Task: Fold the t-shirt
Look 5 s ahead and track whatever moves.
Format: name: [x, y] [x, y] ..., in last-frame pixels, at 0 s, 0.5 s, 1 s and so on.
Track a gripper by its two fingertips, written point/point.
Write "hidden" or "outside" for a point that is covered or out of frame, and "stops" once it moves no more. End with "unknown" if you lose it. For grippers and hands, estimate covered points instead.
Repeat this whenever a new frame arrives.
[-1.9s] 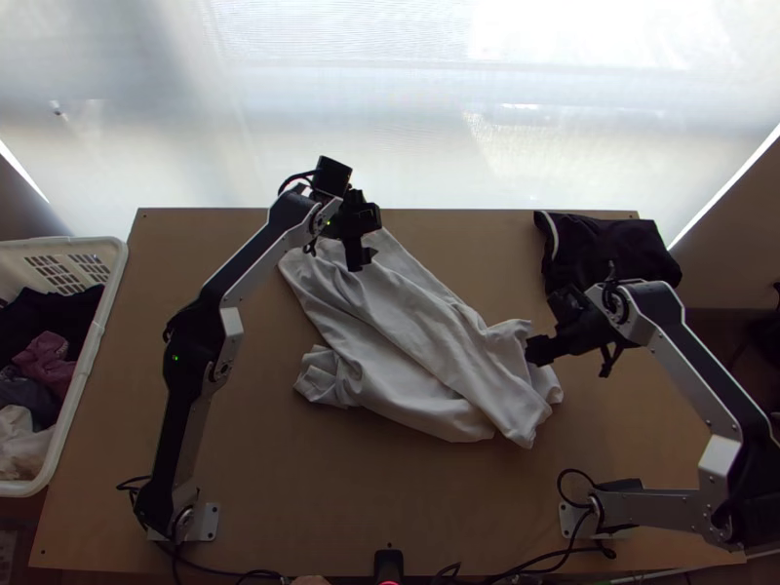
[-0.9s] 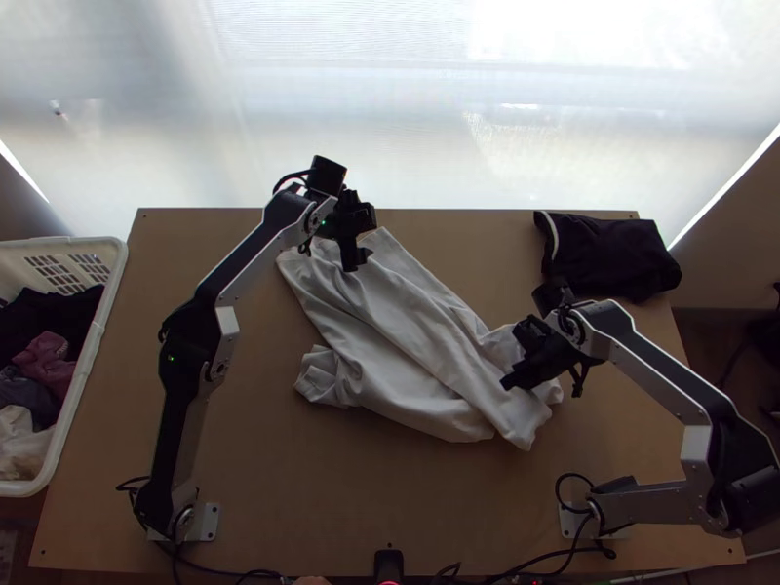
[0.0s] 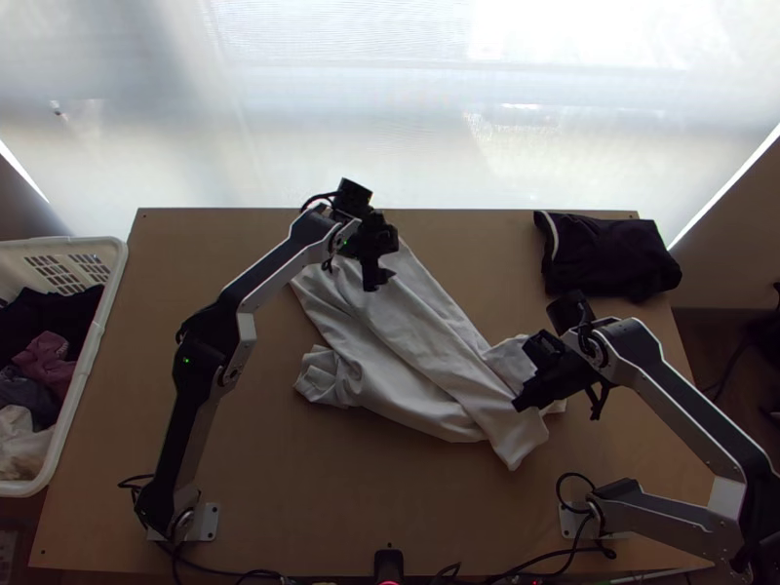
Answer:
white t-shirt: [417, 353] [417, 353] [417, 353] [417, 353] [417, 353] [417, 353] [416, 353] [407, 356] [396, 358] [391, 360] [389, 360]
robot's left gripper: [392, 241]/[394, 277] [363, 269]/[362, 294] [352, 287]/[352, 298] [332, 309]/[333, 320] [318, 338]/[319, 351] [320, 289]/[334, 323] [311, 286]/[318, 293] [296, 310]/[300, 313] [270, 353]/[274, 357] [253, 408]/[257, 413] [253, 328]/[280, 360]
robot's right gripper: [519, 403]/[520, 402] [517, 402]/[518, 401] [515, 402]/[516, 402] [514, 402]/[515, 402] [512, 402]/[513, 402] [509, 402]/[510, 402] [506, 399]/[507, 399] [506, 393]/[506, 393] [505, 390]/[505, 389] [504, 393]/[505, 393] [501, 395]/[502, 395]

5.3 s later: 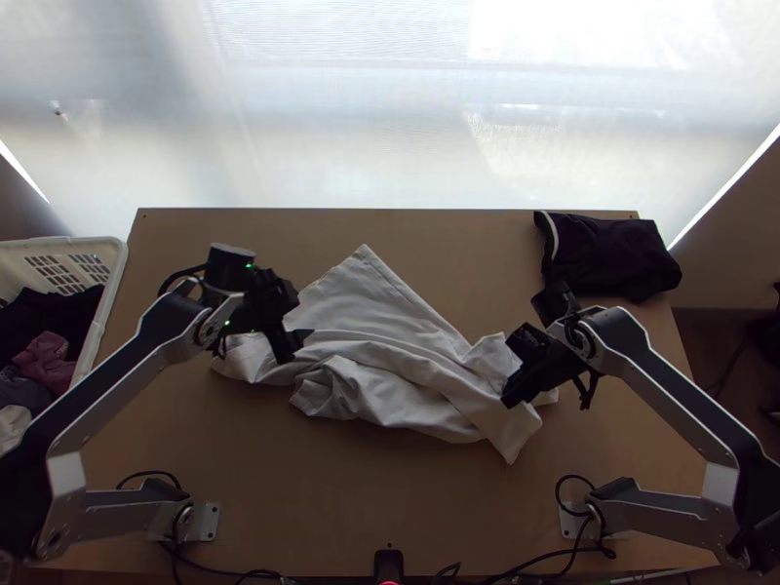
white t-shirt: [389, 360] [389, 360] [389, 361] [389, 362] [389, 362] [389, 362] [387, 359] [379, 343] [368, 322] [338, 313] [310, 336]
robot's left gripper: [296, 297]/[312, 336] [346, 267]/[340, 306] [379, 262]/[366, 297] [391, 267]/[377, 297] [386, 280]/[381, 288] [380, 285]/[380, 285] [367, 265]/[367, 265] [319, 227]/[319, 227] [261, 204]/[261, 204] [123, 237]/[123, 237] [29, 271]/[29, 271]
robot's right gripper: [502, 397]/[502, 396] [503, 401]/[504, 400] [506, 408]/[506, 407] [506, 411]/[507, 411] [505, 410]/[505, 410] [504, 411]/[505, 410] [502, 409]/[502, 408] [497, 370]/[497, 370] [490, 283]/[490, 282] [501, 283]/[502, 282] [558, 285]/[558, 284]

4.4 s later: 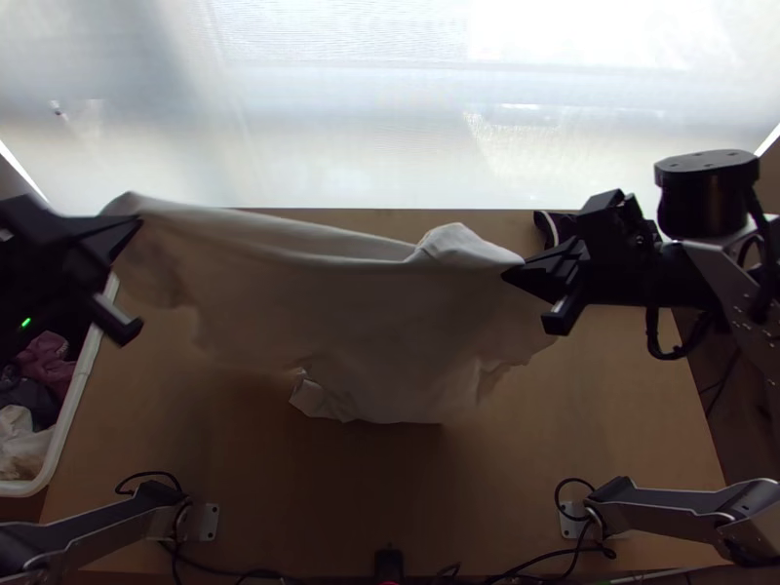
white t-shirt: [344, 308] [315, 331] [299, 328] [347, 273] [347, 271] [344, 269] [341, 267] [363, 290] [380, 289] [375, 287] [368, 306]
robot's left gripper: [148, 220]/[148, 220] [45, 275]/[45, 275] outside outside [10, 82]/[10, 82] outside outside [122, 177]/[122, 177] [229, 166]/[229, 166] [214, 173]/[214, 173] [165, 227]/[165, 227]
robot's right gripper: [496, 276]/[497, 276] [544, 290]/[545, 290] [606, 276]/[607, 275] [661, 203]/[661, 201] [628, 146]/[628, 145] [642, 128]/[642, 127] [641, 133]/[642, 132] [545, 159]/[545, 158] [466, 162]/[467, 162] [477, 166]/[478, 166] [521, 213]/[521, 212]

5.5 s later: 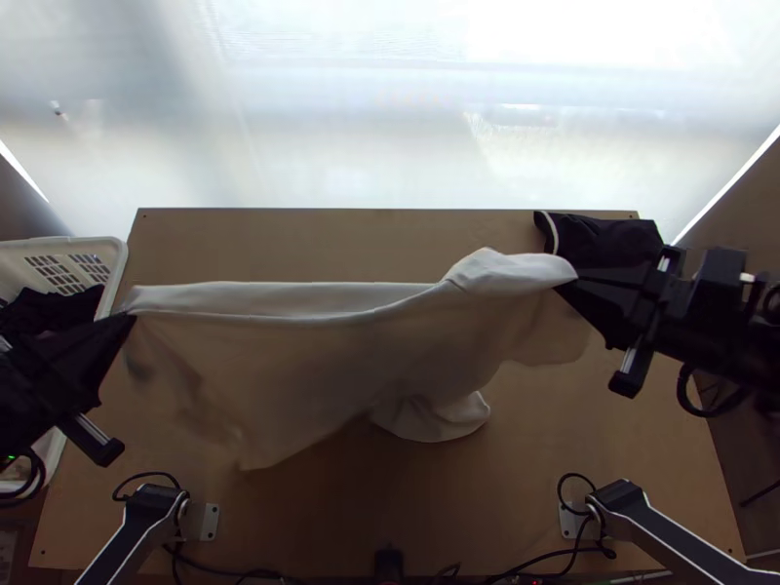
white t-shirt: [347, 353] [355, 346] [351, 313] [353, 295] [357, 303] stops
robot's left gripper: [144, 311]/[144, 311] [203, 280]/[203, 280] [211, 211]/[211, 211] [214, 173]/[214, 173] [227, 177]/[244, 188] [229, 179]/[266, 203] [264, 296]/[284, 339] [263, 348]/[266, 392] [263, 357]/[261, 397] [263, 359]/[263, 394] [261, 370]/[261, 411]
robot's right gripper: [539, 277]/[539, 276] [477, 249]/[478, 249] [458, 209]/[458, 208] [459, 183]/[459, 182] [459, 199]/[475, 191] [455, 216]/[482, 202] [453, 331]/[478, 302] [485, 427]/[496, 385] [481, 427]/[486, 385] [463, 405]/[468, 375] [461, 401]/[465, 374]

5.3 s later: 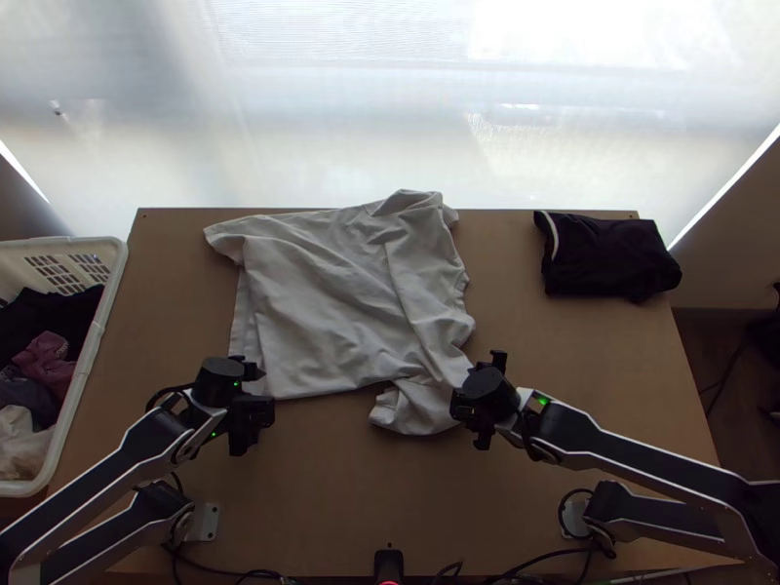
white t-shirt: [358, 306] [358, 305] [360, 309] [370, 330] [376, 352] [353, 345] [334, 292] [349, 273] [356, 318] [354, 322] [360, 280]
robot's left gripper: [264, 375]/[264, 415] [265, 389]/[266, 392] [239, 389]/[239, 389] [211, 400]/[211, 400] [170, 389]/[170, 389] [106, 301]/[106, 301] [67, 168]/[67, 168] [56, 159]/[56, 159] outside [78, 168]/[78, 168] [195, 149]/[195, 149]
robot's right gripper: [462, 396]/[466, 370] [459, 383]/[460, 380] [485, 391]/[485, 391] [515, 438]/[515, 437] [549, 431]/[549, 431] [595, 327]/[596, 327] [630, 215]/[630, 214] [650, 204]/[650, 204] [751, 256]/[751, 256] [632, 196]/[632, 196] [535, 168]/[535, 168]

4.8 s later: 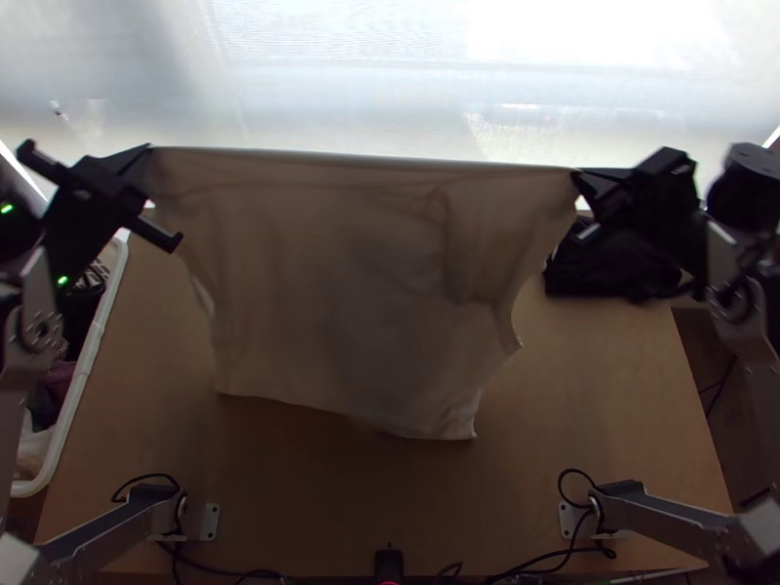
white t-shirt: [358, 282] [363, 279] [367, 276] [367, 290] [366, 302] [366, 308] stops
robot's left gripper: [157, 146]/[157, 146] [225, 159]/[225, 159] [234, 160]/[234, 160] [244, 190]/[244, 190] [242, 232]/[242, 232] [239, 264]/[239, 264] [235, 274]/[242, 286] [238, 273]/[260, 303] [235, 322]/[251, 363] [251, 353]/[260, 395] [253, 340]/[261, 372]
robot's right gripper: [565, 169]/[566, 169] [507, 175]/[507, 175] [500, 152]/[500, 152] [482, 199]/[482, 199] [499, 223]/[500, 223] [505, 270]/[505, 270] [490, 305]/[505, 294] [484, 310]/[506, 293] [465, 374]/[485, 348] [461, 423]/[476, 393] [446, 422]/[457, 398]

